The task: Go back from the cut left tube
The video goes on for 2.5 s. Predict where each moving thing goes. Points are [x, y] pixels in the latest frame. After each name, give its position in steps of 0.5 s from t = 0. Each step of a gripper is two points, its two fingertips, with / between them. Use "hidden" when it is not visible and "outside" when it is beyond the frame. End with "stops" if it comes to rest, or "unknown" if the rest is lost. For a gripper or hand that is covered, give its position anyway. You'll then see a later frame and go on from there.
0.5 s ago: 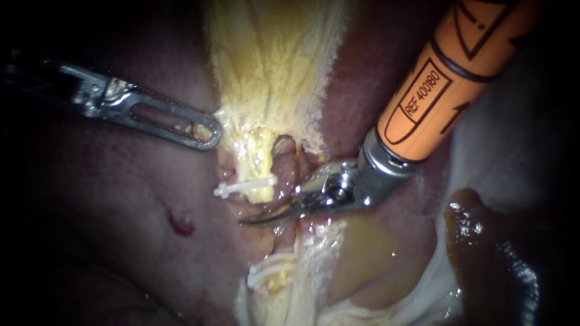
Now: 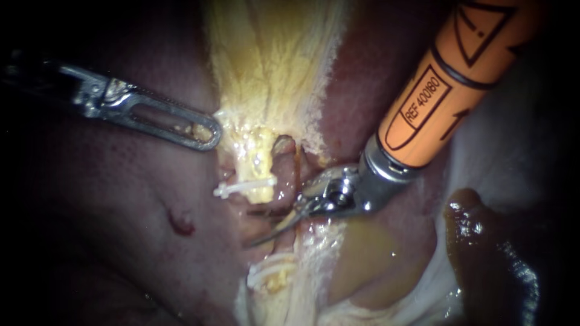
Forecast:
yellow gallbladder with clipped tube: [272, 80] [272, 80] [272, 80] [273, 80] [281, 81] [286, 82]
left gripper (fenestrated forceps): [218, 136]/[217, 129] [218, 136]/[217, 129] [217, 136]/[215, 130] [220, 137]/[218, 130] [243, 137]/[241, 131] [263, 138]/[261, 131]
right gripper (curved scissors): [246, 213]/[243, 245] [249, 216]/[246, 249] [321, 183]/[323, 226] [367, 160]/[373, 211] stops

